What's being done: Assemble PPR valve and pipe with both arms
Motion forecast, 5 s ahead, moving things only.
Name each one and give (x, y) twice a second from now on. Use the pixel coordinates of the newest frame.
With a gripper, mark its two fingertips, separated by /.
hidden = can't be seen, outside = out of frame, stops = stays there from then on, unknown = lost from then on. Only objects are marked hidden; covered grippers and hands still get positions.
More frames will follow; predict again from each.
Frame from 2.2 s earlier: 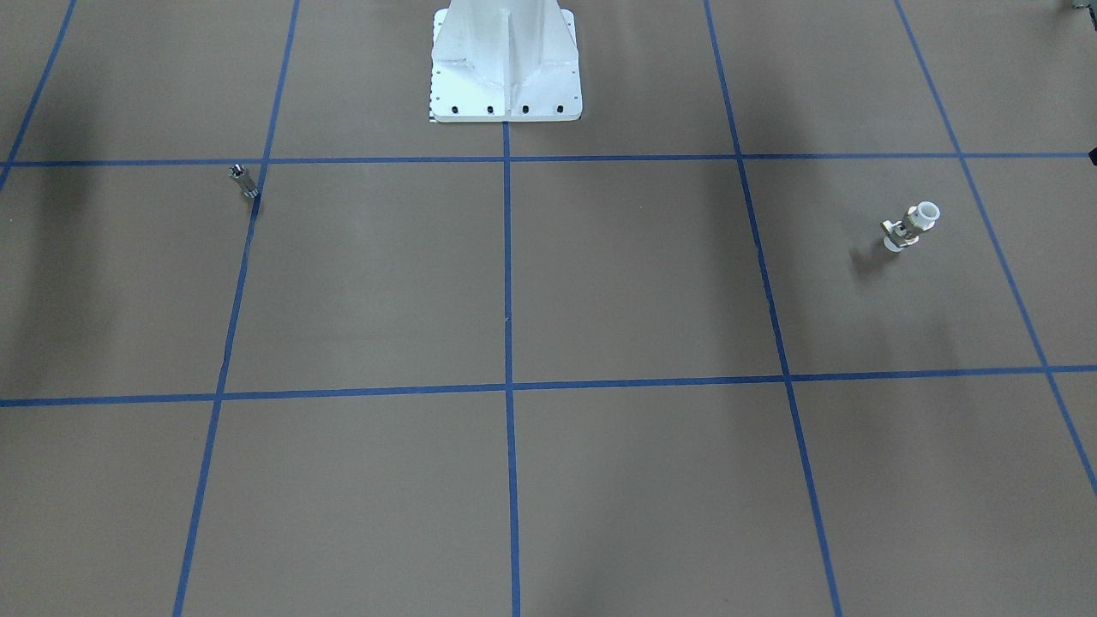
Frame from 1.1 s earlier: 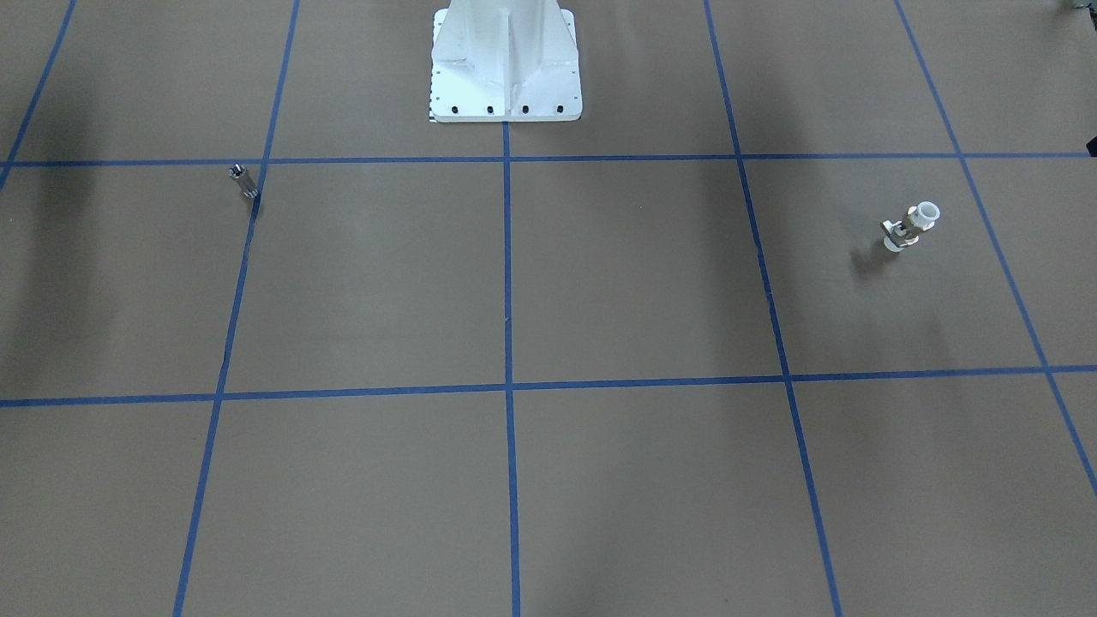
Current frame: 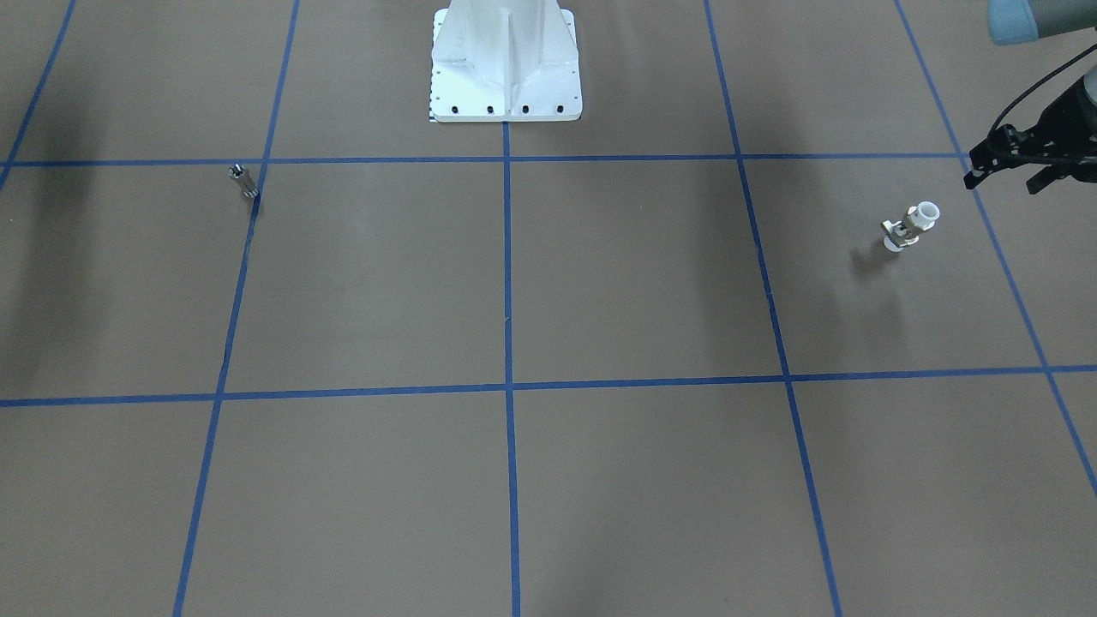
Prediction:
white PPR valve: (910, 226) (910, 226) (910, 226) (910, 226) (910, 226) (909, 227) (906, 227) (904, 228) (805, 227) (653, 225) (551, 238)
robot's left gripper: (1029, 189)/(970, 184) (988, 194)/(932, 190) (973, 198)/(917, 192) (963, 207)/(907, 202) (955, 210)/(902, 205) (946, 212)/(903, 208) (941, 214)/(905, 211) (931, 215)/(909, 214) (898, 205)/(877, 202) (716, 202)/(695, 204) (545, 227)/(522, 231)

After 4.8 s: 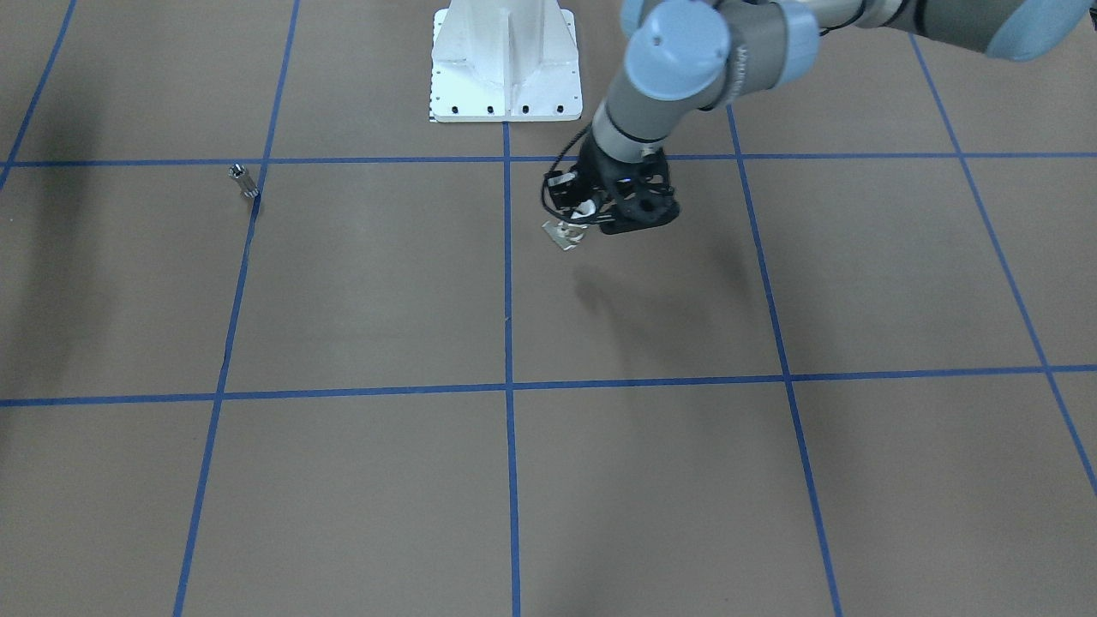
white PPR valve: (573, 225) (527, 252) (510, 266) (508, 273) (506, 279) stops
robot's left gripper: (599, 209)/(576, 212) (530, 248)/(506, 253) (529, 261)/(505, 265) (525, 264)/(501, 268) (524, 263)/(501, 267) (524, 263)/(500, 267) (527, 261)/(496, 267) (546, 239)/(499, 245) (633, 201)/(586, 202) (665, 195)/(619, 195) (670, 196)/(624, 197)
robot's right gripper: outside outside outside outside outside outside outside outside (102, 247)/(39, 249) (238, 205)/(181, 210) (267, 166)/(213, 173)

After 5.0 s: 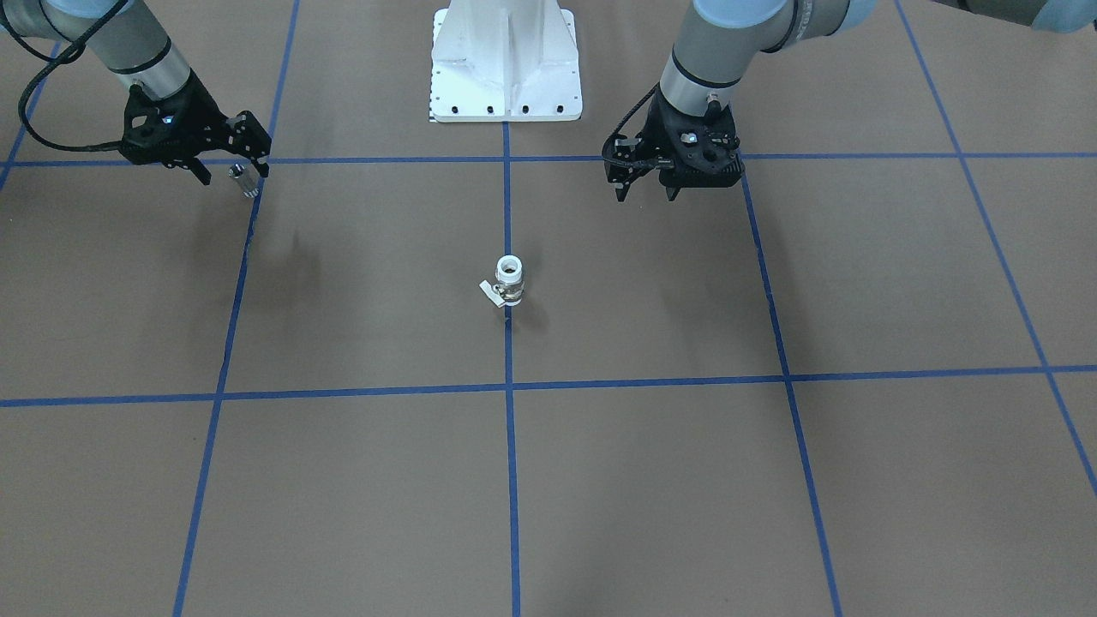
small metal pipe fitting: (245, 182) (245, 182) (245, 182) (245, 182) (256, 187) (272, 194) (287, 200) (342, 213) (411, 227) (479, 241) (500, 250)
robot's left gripper: (670, 196)/(625, 197) (673, 197)/(627, 197) (673, 195)/(626, 196) (673, 195)/(626, 195) (673, 194)/(625, 195) (675, 194)/(628, 194) (687, 187)/(641, 188) (735, 187)/(688, 186) (756, 192)/(709, 191) stops
robot's right gripper: (267, 165)/(213, 172) (265, 165)/(215, 172) (264, 168)/(219, 173) (265, 170)/(225, 174) (257, 173)/(236, 176) (247, 177)/(231, 179) (275, 188)/(259, 190) (397, 203)/(379, 203) (483, 220)/(464, 219) (505, 236)/(486, 235) (514, 248)/(495, 246)

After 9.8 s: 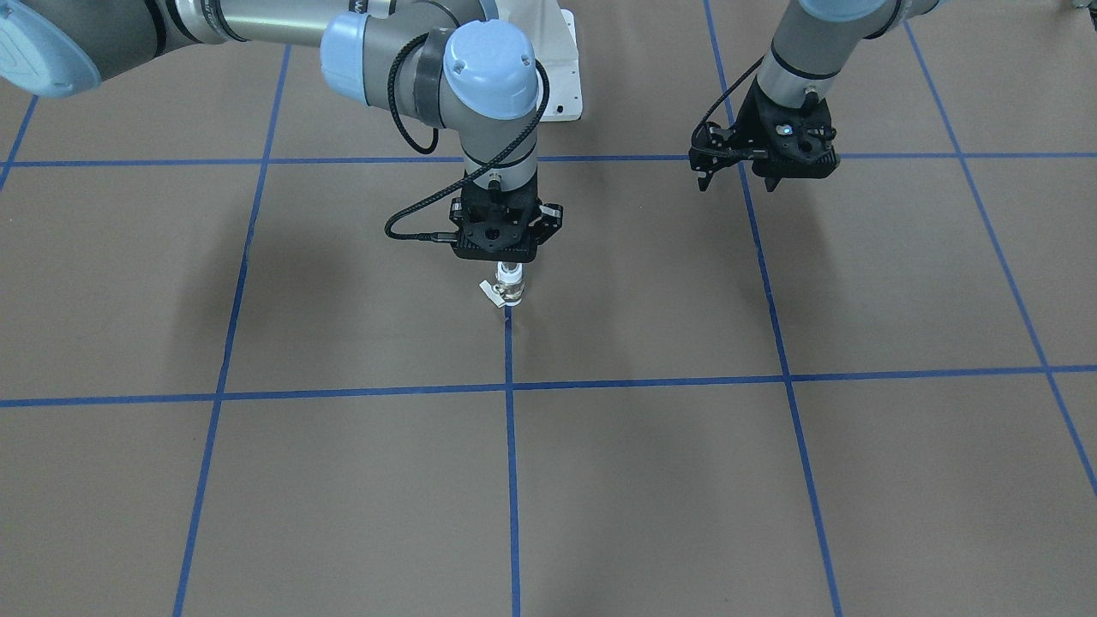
robot's left gripper: (765, 187)/(704, 186) (765, 187)/(704, 185) (765, 187)/(704, 186) (771, 186)/(709, 184) (841, 179)/(776, 176) (1023, 193)/(953, 180) outside/(1069, 190) outside outside outside outside
robot's right gripper: (521, 258)/(503, 256) (521, 258)/(502, 256) (532, 257)/(491, 254) (536, 240)/(471, 238) (428, 219)/(361, 218) (224, 233)/(150, 237) (3, 212)/outside outside outside stops

